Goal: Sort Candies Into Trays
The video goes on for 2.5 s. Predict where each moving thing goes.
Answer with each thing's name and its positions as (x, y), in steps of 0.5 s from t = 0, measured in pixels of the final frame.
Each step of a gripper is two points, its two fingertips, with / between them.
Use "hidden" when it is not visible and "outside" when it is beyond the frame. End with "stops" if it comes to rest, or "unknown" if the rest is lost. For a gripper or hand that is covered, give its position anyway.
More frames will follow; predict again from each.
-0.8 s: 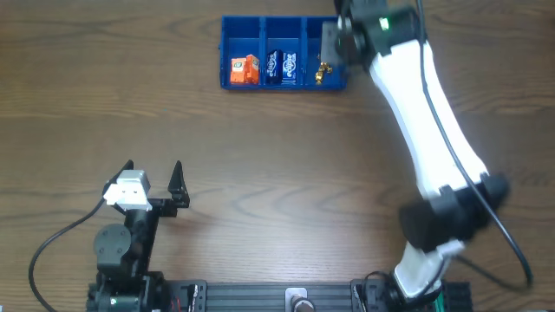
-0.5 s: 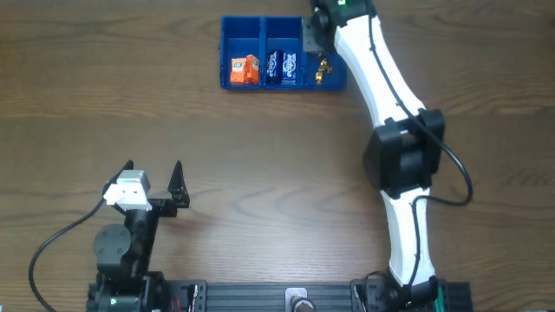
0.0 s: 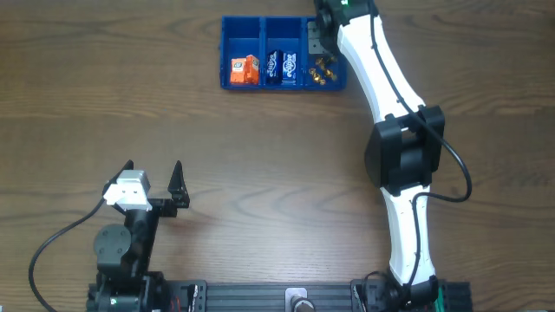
robot's right gripper: (322, 46)/(336, 45) (318, 19)/(364, 18) (381, 115)/(434, 121) (383, 154)/(429, 156) (378, 160)/(425, 156) (379, 159)/(426, 156)

